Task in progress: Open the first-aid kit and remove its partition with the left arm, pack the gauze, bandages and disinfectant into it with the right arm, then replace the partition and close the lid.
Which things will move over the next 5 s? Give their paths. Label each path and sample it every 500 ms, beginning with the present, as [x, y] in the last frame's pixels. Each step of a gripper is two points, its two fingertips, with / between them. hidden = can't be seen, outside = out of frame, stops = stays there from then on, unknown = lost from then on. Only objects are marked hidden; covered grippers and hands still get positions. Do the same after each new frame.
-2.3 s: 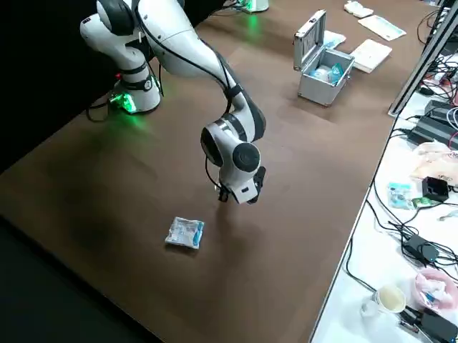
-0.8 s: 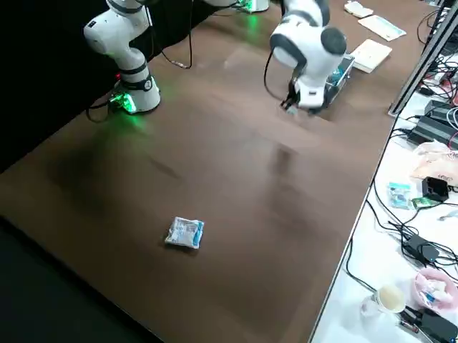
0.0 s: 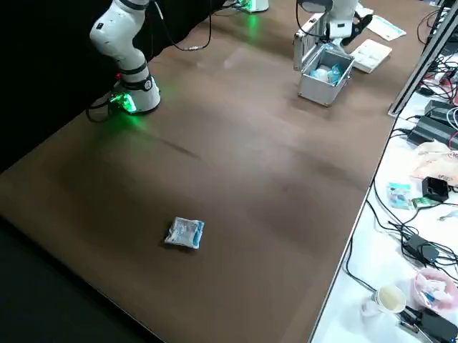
small white and blue gauze packet: [331, 49] [330, 57] [330, 65] [329, 72] hidden hidden hidden [330, 73] stops
robot's right gripper: [332, 39]/[332, 39] [332, 57]/[333, 57] [328, 63]/[328, 63] [325, 67]/[329, 63] [326, 73]/[338, 61] [315, 90]/[328, 76] [268, 151]/[278, 135] [223, 201]/[230, 183] [191, 226]/[197, 207] [181, 239]/[187, 220] [183, 238]/[187, 221]

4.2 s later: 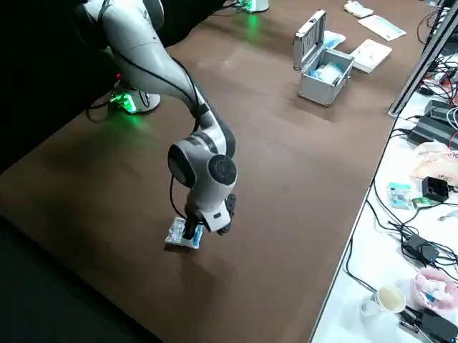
white bandage packet with blue stripe: [185, 233] [185, 233] [185, 233] [191, 227] [214, 198] [256, 140] [296, 89] [330, 53] [326, 60] [326, 64] [327, 68]
robot's right gripper: [185, 234]/[191, 216] [182, 238]/[187, 220] [184, 237]/[188, 222] [190, 230]/[192, 223] [208, 201]/[209, 199] [250, 142]/[251, 140] [297, 86]/[298, 85] [331, 49]/[332, 48] [329, 56]/[330, 55] [326, 61]/[331, 55] [326, 63]/[336, 50]

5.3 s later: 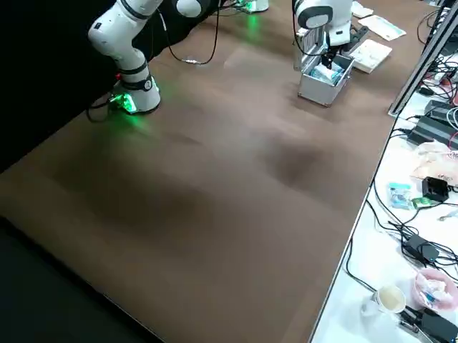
robot's left gripper: outside outside outside outside outside [376, 12]/[384, 6] [364, 34]/[372, 28] [363, 38]/[372, 32] [362, 48]/[371, 42] [365, 49]/[373, 43] [365, 52]/[369, 48]
robot's right gripper: [330, 68]/[342, 55] [329, 72]/[342, 59] [306, 81]/[322, 64] [283, 82]/[299, 65] [278, 71]/[294, 54] [274, 57]/[291, 40] [269, 60]/[286, 43] [265, 59]/[279, 41] [267, 49]/[280, 31] stops

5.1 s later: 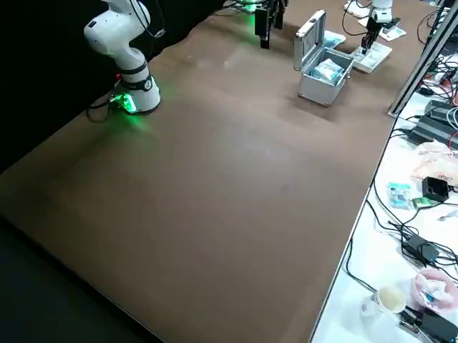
white plastic partition tray: [370, 56] [370, 56] [371, 56] [372, 54] [376, 34] [373, 22] [362, 21] [349, 25] [341, 35] [341, 46] [336, 55]
robot's left gripper: [365, 51]/[369, 48] [366, 51]/[368, 49] [367, 50]/[367, 50] [368, 50]/[369, 49] [375, 29]/[375, 29] [371, 13]/[371, 12] [364, 11]/[364, 11] [345, 18]/[345, 17] [338, 30]/[338, 30] [338, 43]/[338, 43] [333, 50]/[333, 49]

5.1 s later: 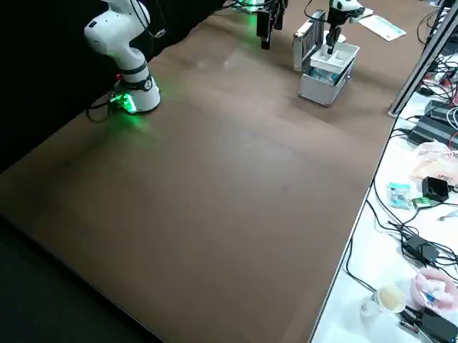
white plastic partition tray: [334, 57] [332, 59] [331, 61] [329, 63] [330, 64] [330, 64] [331, 65] [331, 65] [331, 67] stops
robot's left gripper: [331, 51]/[331, 51] [329, 53]/[329, 53] [327, 55]/[327, 55] [326, 56]/[327, 56] [326, 56]/[327, 56] [327, 57]/[327, 56] [328, 58]/[328, 57] [328, 58]/[328, 58] [324, 62]/[324, 62] stops
robot's right gripper: [266, 48]/[277, 30] [268, 46]/[278, 28] [269, 46]/[279, 28] [275, 48]/[285, 30] [277, 52]/[287, 34] stops

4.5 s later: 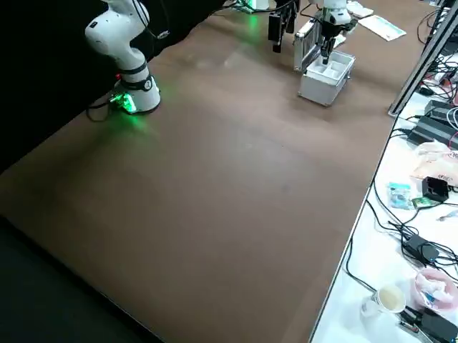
robot's left gripper: [326, 62]/[326, 62] [325, 61]/[326, 61] [325, 61]/[325, 61] [326, 61]/[326, 61] [326, 60]/[327, 60] [326, 60]/[327, 60] [326, 60]/[326, 60] [327, 60]/[333, 53] [333, 43]/[339, 33] [334, 10]/[334, 9] outside
robot's right gripper: [277, 51]/[289, 33] [277, 51]/[289, 34] [277, 54]/[289, 36] [273, 65]/[286, 47] [267, 70]/[281, 51] [267, 70]/[280, 51] [267, 70]/[280, 51] [268, 69]/[281, 51] [269, 71]/[281, 52] [269, 71]/[282, 52] [271, 68]/[284, 49]

